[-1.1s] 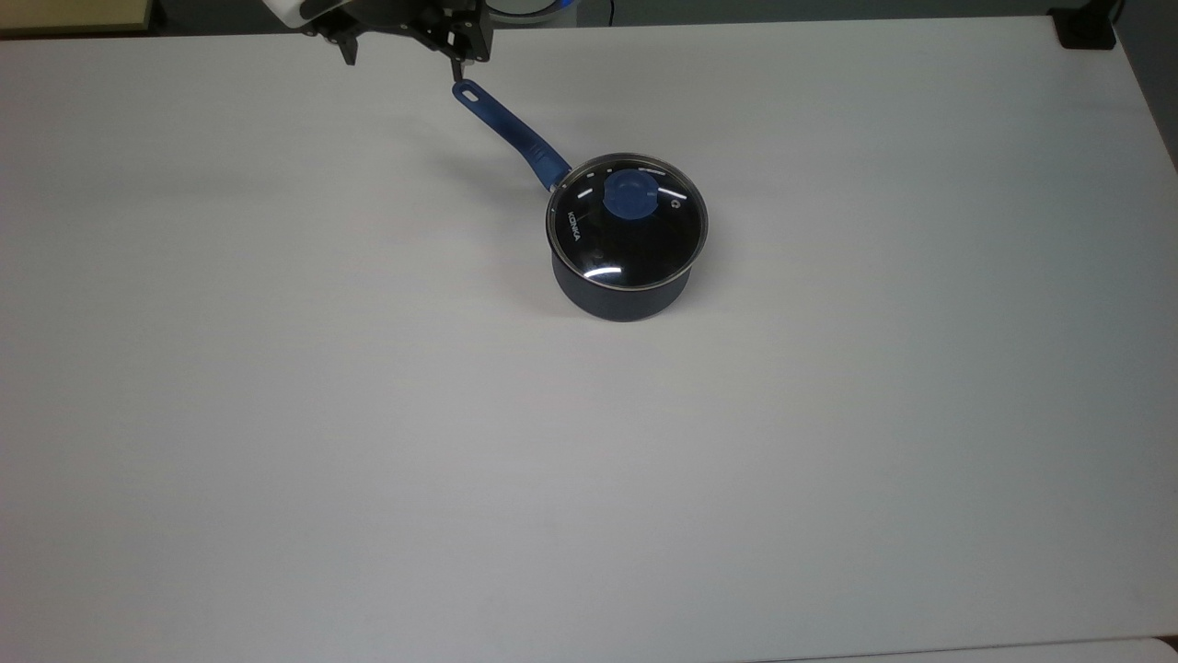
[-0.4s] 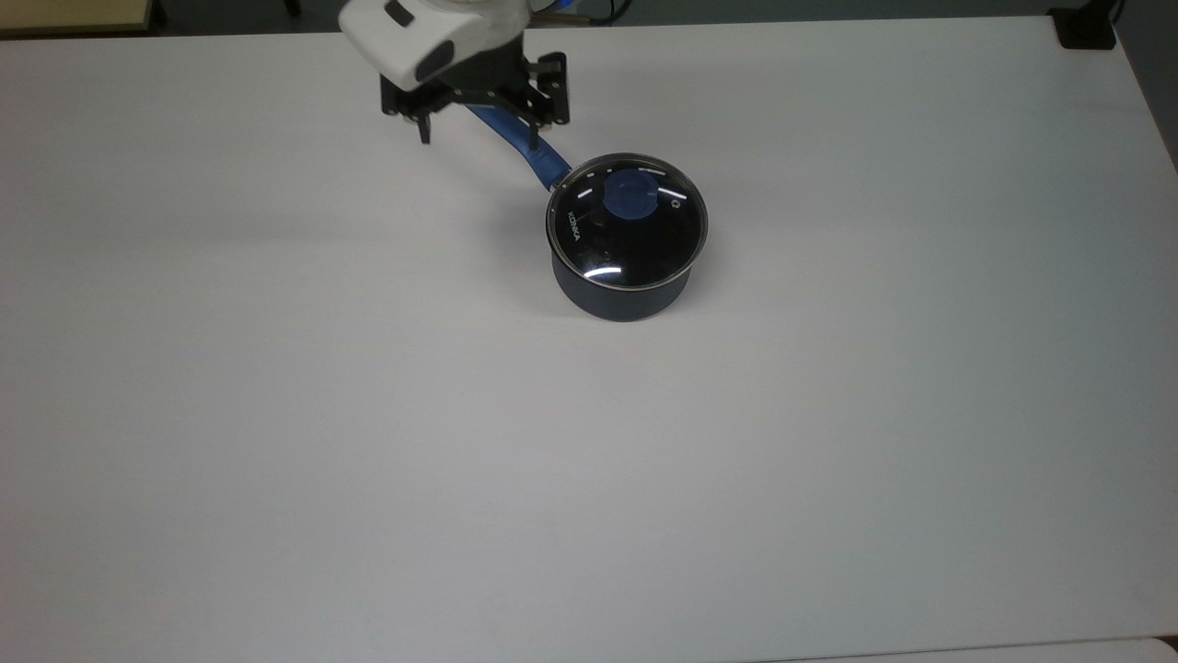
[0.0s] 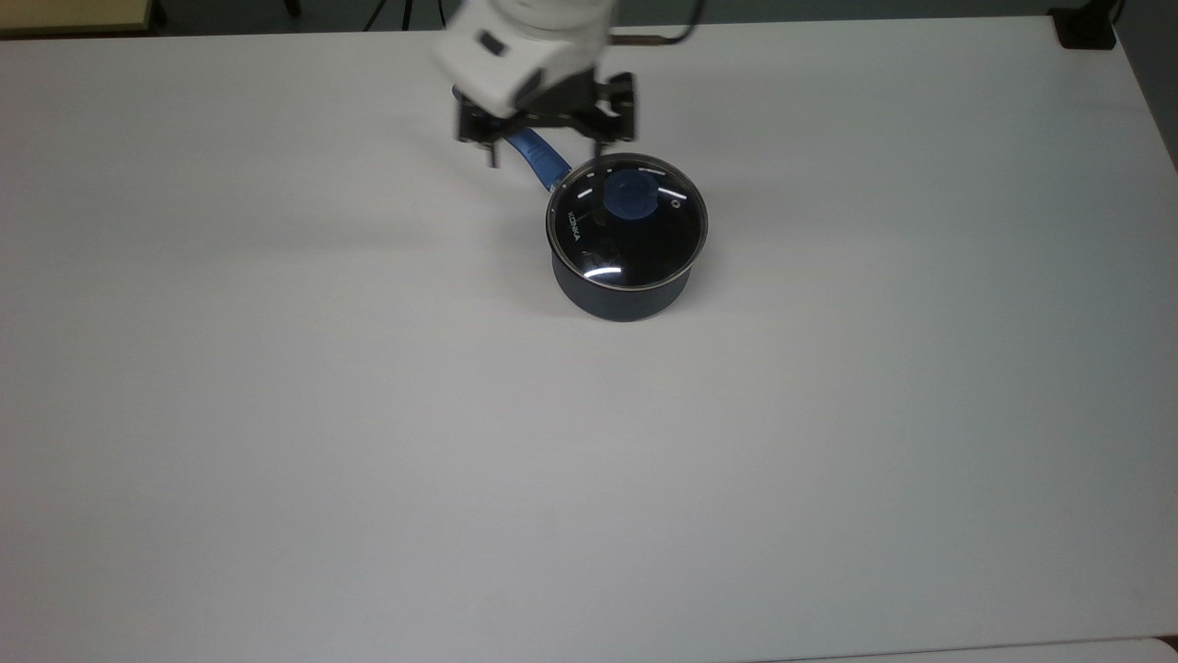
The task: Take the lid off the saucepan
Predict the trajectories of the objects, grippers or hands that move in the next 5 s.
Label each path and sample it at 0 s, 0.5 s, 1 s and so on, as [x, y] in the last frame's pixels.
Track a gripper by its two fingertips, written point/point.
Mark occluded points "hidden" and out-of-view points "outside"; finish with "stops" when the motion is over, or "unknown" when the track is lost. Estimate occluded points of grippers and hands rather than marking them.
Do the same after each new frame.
glass lid with blue knob: [628, 219] [628, 219] [628, 219] [631, 219] [633, 218] [622, 205] [582, 180] [432, 193] [390, 215] stops
gripper: [494, 157]/[589, 158] [599, 194]/[685, 191] [607, 205]/[688, 202] [605, 208]/[676, 202] [612, 210]/[663, 205] [599, 200]/[652, 195] [554, 169]/[610, 166] [399, 177]/[456, 178] [358, 201]/[410, 206] stops

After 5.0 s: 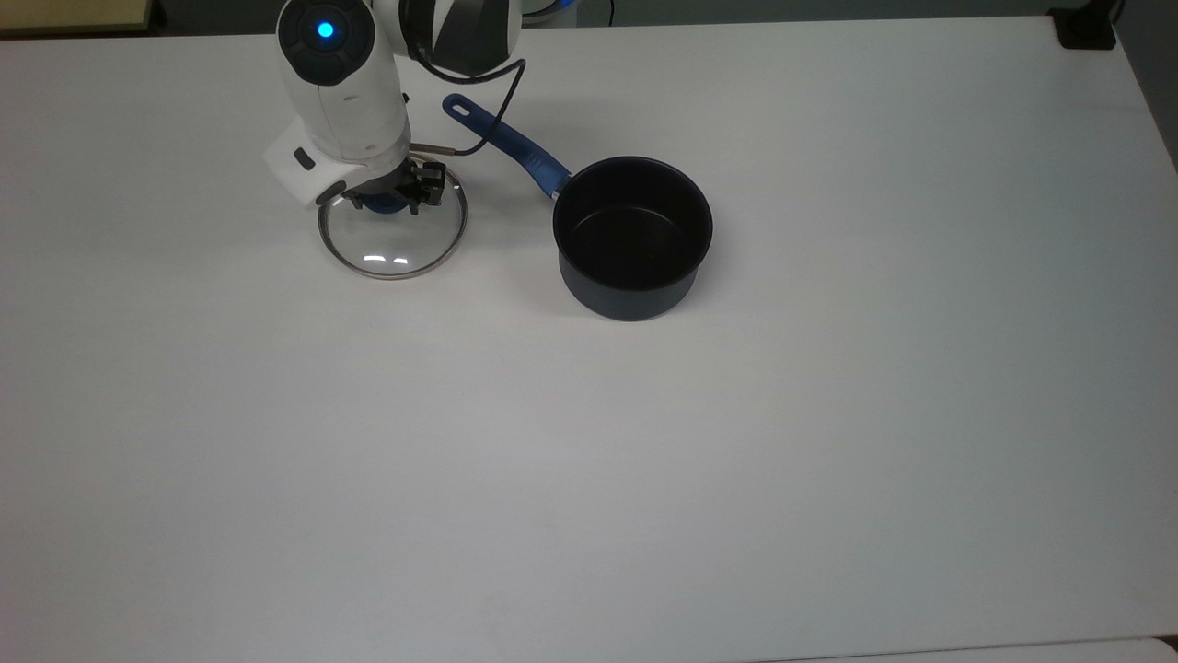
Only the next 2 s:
gripper: [364, 200]/[413, 205] [356, 197]/[420, 204] [327, 184]/[408, 194] [346, 124]/[439, 142] [368, 55]/[467, 71]

